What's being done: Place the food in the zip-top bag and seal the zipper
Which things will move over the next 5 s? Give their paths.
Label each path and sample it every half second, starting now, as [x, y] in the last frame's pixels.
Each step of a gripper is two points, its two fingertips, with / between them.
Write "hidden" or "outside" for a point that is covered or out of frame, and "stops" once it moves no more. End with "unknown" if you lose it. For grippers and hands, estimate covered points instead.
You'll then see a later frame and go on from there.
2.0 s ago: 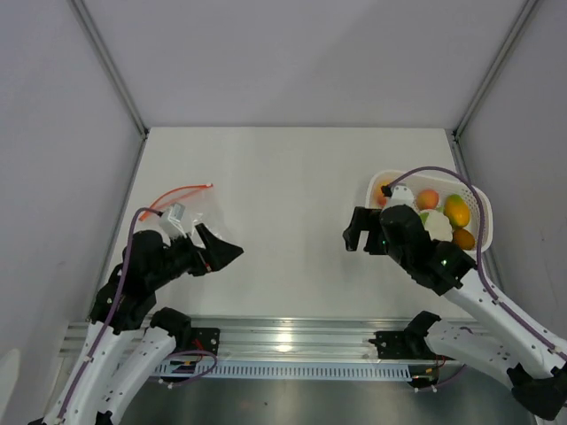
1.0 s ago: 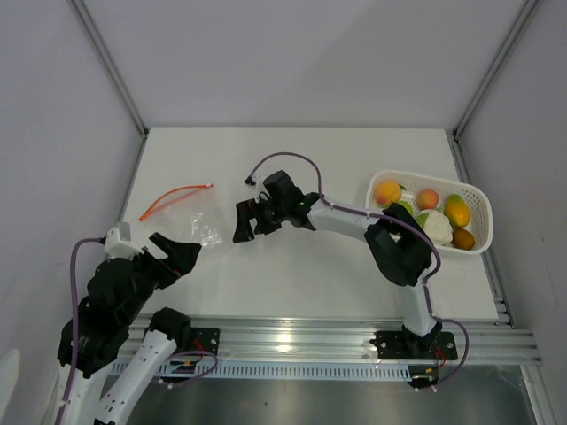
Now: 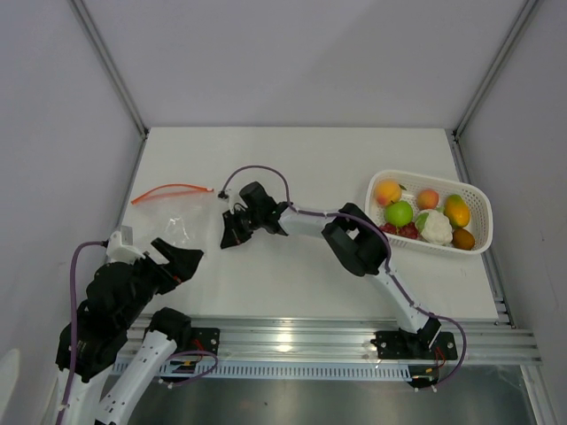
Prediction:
clear zip-top bag with orange zipper: [174, 219] [174, 221] [175, 221] [175, 221] [193, 223] [254, 233] [264, 243] [267, 244] [265, 243] [261, 241] [247, 250]
robot's left gripper: [177, 263]/[200, 250] [162, 256]/[189, 235] [134, 246]/[158, 220] [146, 228]/[168, 209] [185, 219]/[188, 217] [247, 228]/[249, 228] [238, 228]/[263, 237] [213, 224]/[242, 227] [215, 235]/[245, 236] [219, 235]/[248, 232] [238, 231]/[265, 222]
robot's right gripper: [222, 248]/[222, 248] [240, 237]/[245, 235] [273, 252]/[279, 247] [301, 255]/[307, 249] [312, 257]/[319, 251] [321, 253]/[343, 247] [324, 223]/[341, 227] [301, 220]/[312, 222] [285, 225]/[291, 225] [285, 229]/[285, 229] [269, 238]/[269, 238]

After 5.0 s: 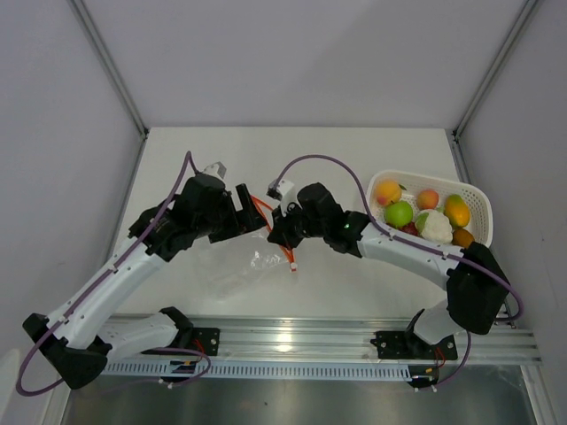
clear zip-top bag with orange zipper: [246, 251] [251, 251] [259, 251] [264, 255] [267, 258] [271, 257] [273, 251] [277, 251] [279, 252] stops
robot's left gripper: [238, 231]/[265, 222] [238, 227]/[264, 215] [252, 229]/[279, 217] [265, 233]/[287, 227] [279, 231]/[279, 231] [274, 230]/[274, 230] [268, 229]/[268, 229] [273, 231]/[273, 231] [278, 234]/[278, 234] [279, 236]/[279, 236] [283, 236]/[283, 236]
robot's right gripper: [269, 239]/[269, 239] [276, 246]/[276, 246] [274, 246]/[274, 246] [277, 246]/[277, 246] [281, 241]/[282, 240] [305, 228]/[328, 214] [367, 195]/[397, 204] [417, 212]/[444, 231] [420, 226]/[446, 242] [430, 229]/[438, 234] [436, 210]/[436, 210]

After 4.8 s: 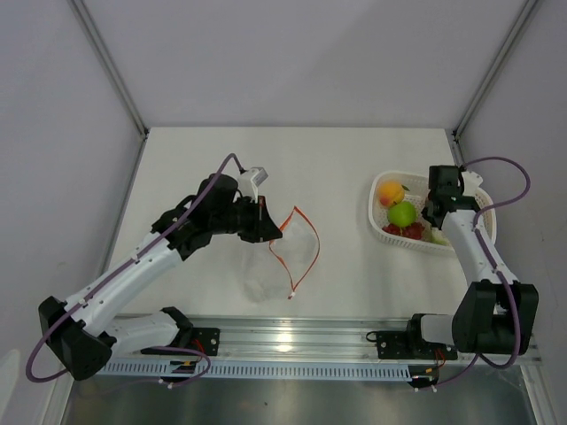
clear zip-top bag with orange zipper: [280, 254] [279, 258] [277, 260] [278, 261] [277, 262] [277, 262] [278, 258] [274, 255] [263, 259] [262, 290] [262, 290]
white cauliflower with green leaves: [439, 229] [436, 228] [436, 228] [436, 228] [436, 227] [430, 217] [356, 205] [324, 219] [314, 238] [333, 240] [373, 227]
robot's left gripper: [282, 235]/[282, 235] [284, 237]/[284, 237] [283, 240]/[283, 240] [286, 240]/[286, 240] [286, 241]/[286, 241] [285, 242]/[285, 242] [289, 236]/[289, 236] [290, 229]/[290, 229] [287, 222]/[287, 222] [282, 232]/[284, 232] [253, 276]/[280, 287]
robot's right gripper: [436, 218]/[439, 220] [418, 204]/[442, 217] [413, 224]/[437, 234] [423, 227]/[444, 233] [427, 224]/[443, 228] [420, 201]/[437, 207] [352, 203]/[363, 210] [311, 226]/[320, 233] [310, 245]/[320, 253] [334, 245]/[345, 252] [369, 231]/[378, 241]

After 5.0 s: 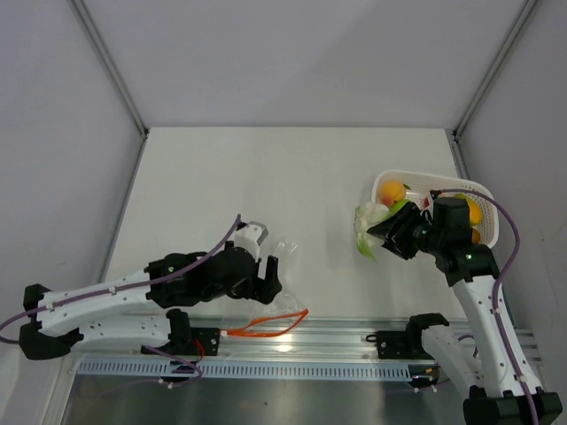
clear zip-top bag with orange zipper: [262, 290] [262, 290] [262, 281] [262, 276] [257, 274] [254, 271] [257, 266] [285, 253] [300, 242] [303, 237] [299, 259]
white cauliflower with green leaves: [373, 228] [365, 222] [367, 228] [370, 232] [370, 234] [371, 236] [371, 237] [358, 249] [340, 259] [329, 259] [312, 251]
robot's left gripper: [253, 276]/[280, 287] [266, 315]/[272, 318] [288, 313]/[289, 314] [303, 246]/[309, 248] [275, 271]/[301, 286] [265, 274]/[281, 285] [271, 270]/[271, 270] [289, 251]/[289, 251] [309, 240]/[309, 240] [311, 234]/[311, 234] [316, 256]/[316, 256]
robot's right gripper: [369, 231]/[378, 241] [364, 227]/[372, 235] [364, 236]/[372, 244] [369, 238]/[377, 247] [369, 240]/[376, 249] [368, 243]/[376, 251] [371, 242]/[378, 250] [360, 250]/[368, 257] [335, 266]/[345, 271] [328, 269]/[338, 275] [313, 246]/[324, 254]

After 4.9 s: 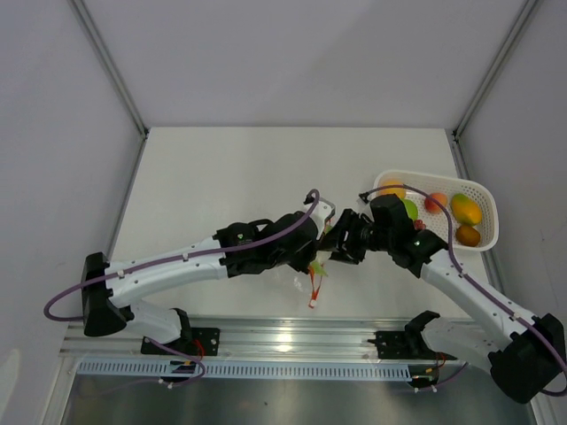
clear zip-top bag with orange zipper: [299, 259] [298, 257] [299, 258] [299, 260] [298, 256] [298, 253] [297, 251] [298, 253] [298, 255] [292, 255] [266, 255]
white cauliflower with green leaves: [315, 249] [290, 270] [283, 277] [286, 277] [290, 274] [291, 271] [290, 270] [291, 271] [291, 272] [287, 272] [262, 271]
robot's left gripper: [315, 256]/[315, 256] [313, 245]/[313, 245] [314, 243]/[314, 243] [311, 245]/[311, 245] [300, 247]/[300, 247] [292, 248]/[292, 248] [290, 242]/[290, 242] [293, 242]/[293, 242] [294, 250]/[294, 250] [286, 247]/[286, 247] [251, 243]/[251, 243]
robot's right gripper: [315, 247]/[324, 255] [329, 244]/[348, 250] [336, 264]/[354, 269] [327, 257]/[337, 259] [322, 249]/[322, 249] [317, 248]/[317, 248] [330, 222]/[359, 226] [390, 205]/[419, 219] [392, 219]/[419, 232] [391, 225]/[416, 237] [402, 228]/[406, 230]

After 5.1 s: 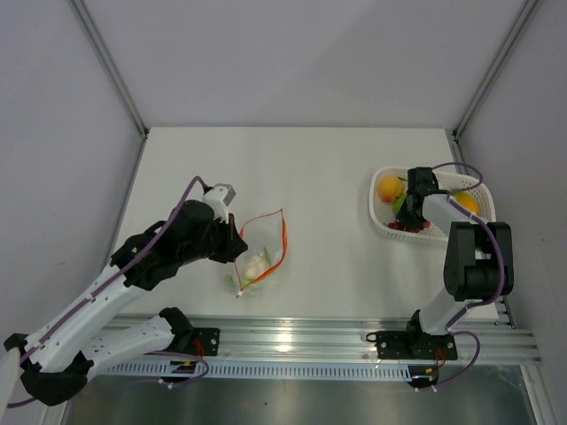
clear zip-top bag with orange zipper: [257, 255] [258, 260] [263, 258] [267, 257] [272, 258] [277, 255] stops
white cauliflower with green leaves: [252, 270] [252, 275] [254, 276] [256, 277] [260, 275] [270, 278] stops
bunch of red grapes: [408, 225] [405, 224] [364, 224] [324, 226] [288, 240] [277, 251] stops
green apple: [405, 207] [398, 209] [392, 212] [388, 215] hidden hidden [384, 212] [384, 212] [384, 211] [391, 203] [334, 212]
robot's left gripper: [246, 246]/[246, 246] [254, 252]/[254, 252] [266, 249]/[266, 249] [274, 246]/[274, 246] [276, 244]/[276, 244] [271, 246]/[271, 246] [273, 246]/[273, 246] stops
robot's right gripper: [404, 226]/[405, 226] [408, 218]/[408, 219] [384, 197]/[384, 197] [324, 214]/[325, 214] [285, 228]/[285, 228] [275, 230]/[301, 227] [368, 176]/[397, 188] [379, 196]/[405, 209] [371, 208]/[392, 221] [378, 203]/[399, 215] [322, 211]/[344, 209]

